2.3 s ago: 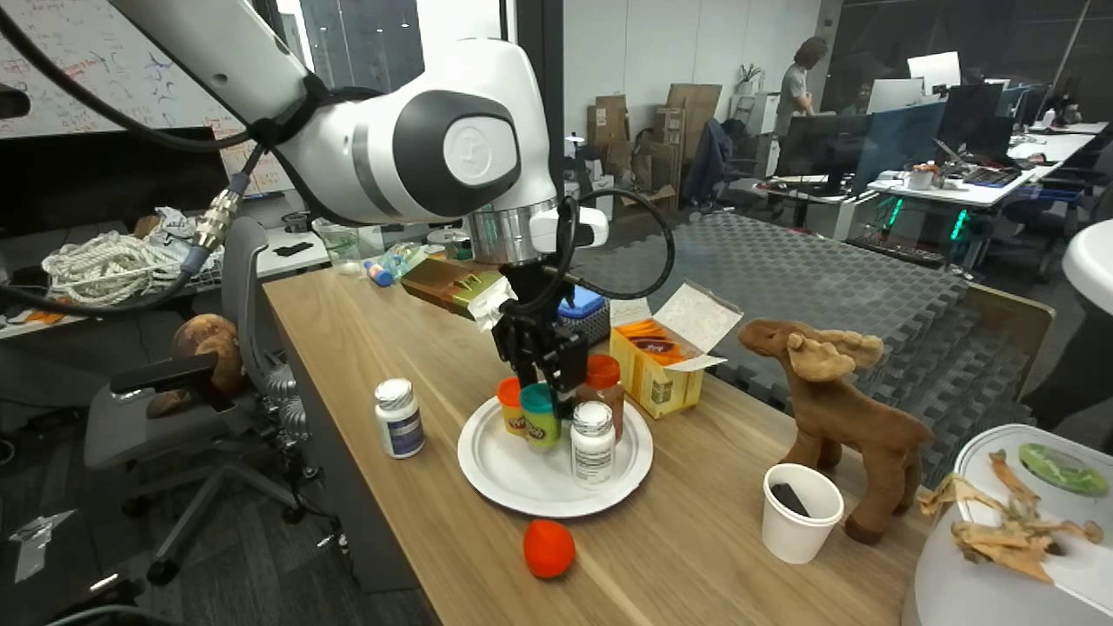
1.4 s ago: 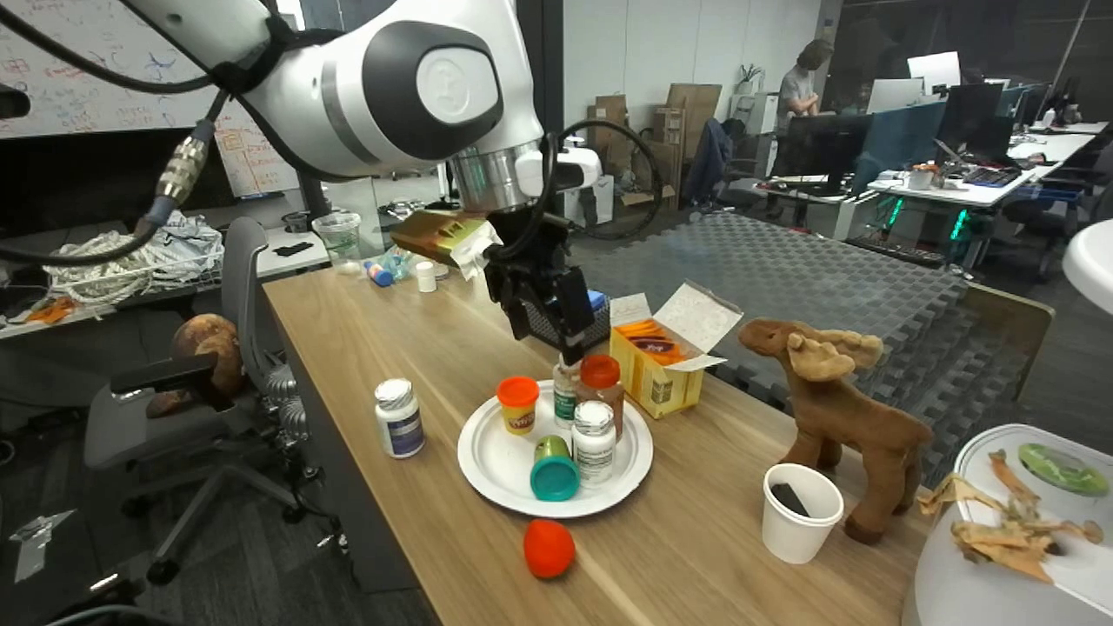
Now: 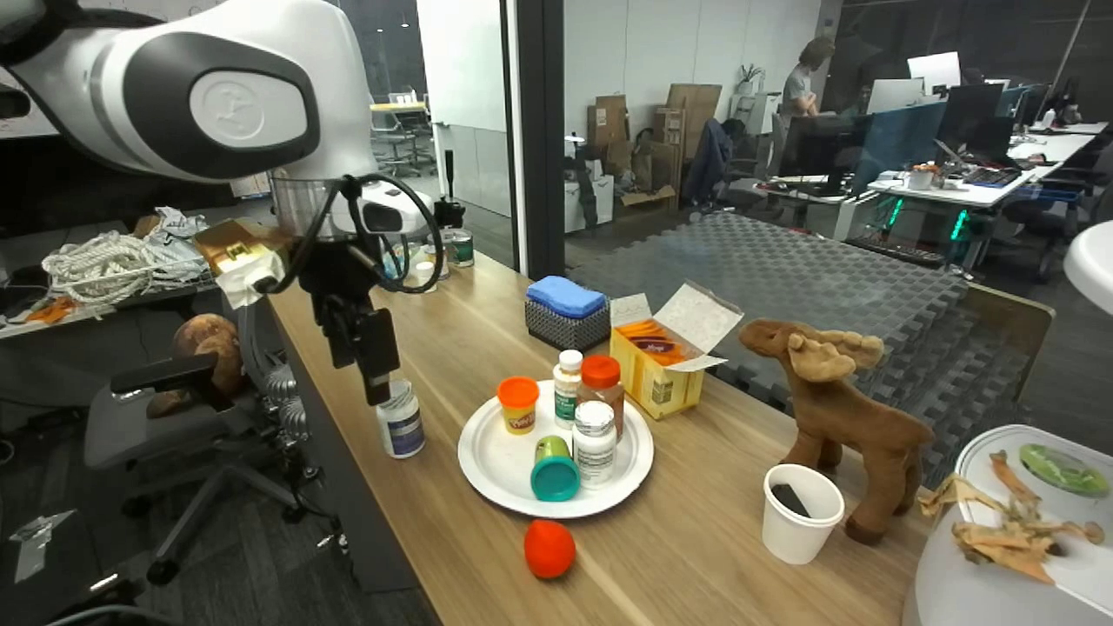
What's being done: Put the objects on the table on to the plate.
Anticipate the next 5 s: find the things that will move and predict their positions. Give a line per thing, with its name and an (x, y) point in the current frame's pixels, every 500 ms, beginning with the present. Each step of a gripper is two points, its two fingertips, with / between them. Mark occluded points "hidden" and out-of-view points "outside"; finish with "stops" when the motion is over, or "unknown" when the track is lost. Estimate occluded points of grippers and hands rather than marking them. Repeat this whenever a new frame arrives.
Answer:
white bottle with blue label: (400, 419) (400, 419) (404, 417) (409, 416) (409, 416) (416, 411) (447, 395) (476, 418) (515, 430) (539, 423) (550, 423)
green tub with teal lid: (555, 469) (555, 469) (555, 469) (555, 469) (555, 469) (555, 469) (555, 469) (555, 469) (558, 469) (570, 465) (577, 465)
white pill bottle: (593, 442) (593, 442) (593, 442) (593, 442) (593, 442) (593, 442) (593, 442) (593, 442) (599, 440) (616, 437) (625, 437)
gripper: (379, 398)/(346, 365) (394, 411)/(360, 377) (400, 414)/(382, 396) (435, 405)/(398, 376) (430, 406)/(398, 383) (426, 400)/(407, 385) (459, 382)/(441, 365) (485, 409)/(469, 388) (526, 422)/(511, 400) (550, 411)/(535, 391) (567, 413)/(550, 392)

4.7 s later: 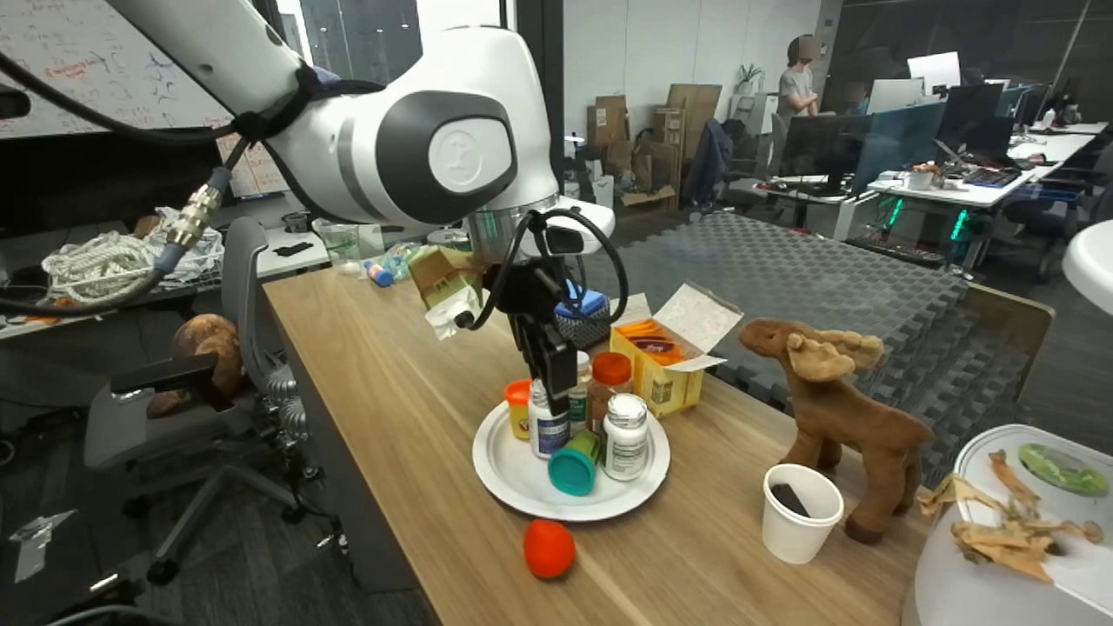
red toy tomato: (550, 548) (550, 548) (550, 548) (550, 548) (550, 548) (550, 548) (550, 548) (548, 549) (548, 551) (558, 561) (567, 530)
gripper: (560, 410)/(544, 389) (575, 418)/(550, 385) (607, 416)/(575, 370) (586, 486)/(556, 418) (563, 546)/(534, 465) (549, 592)/(521, 506) (577, 608)/(547, 517) (569, 596)/(545, 513) (560, 588)/(545, 522) (569, 592)/(559, 539) (581, 560)/(569, 511)

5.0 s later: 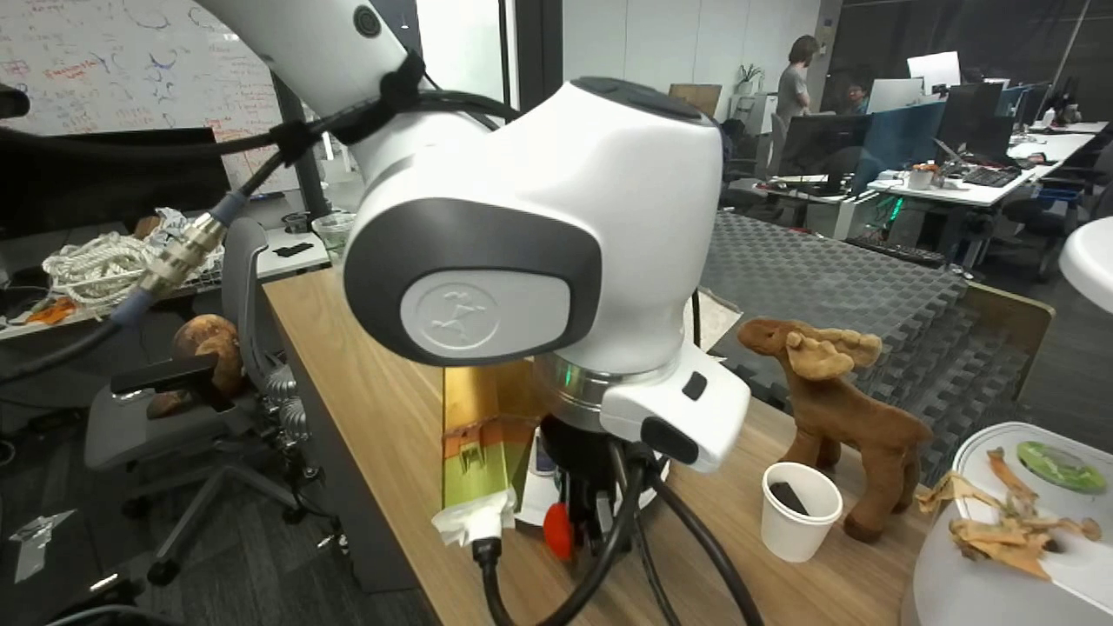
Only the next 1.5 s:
red toy tomato: (567, 530) (530, 489) (517, 472) (523, 473)
gripper: (581, 560)/(569, 511) (540, 496)/(529, 455) (515, 507)/(501, 447) (528, 503)/(508, 429)

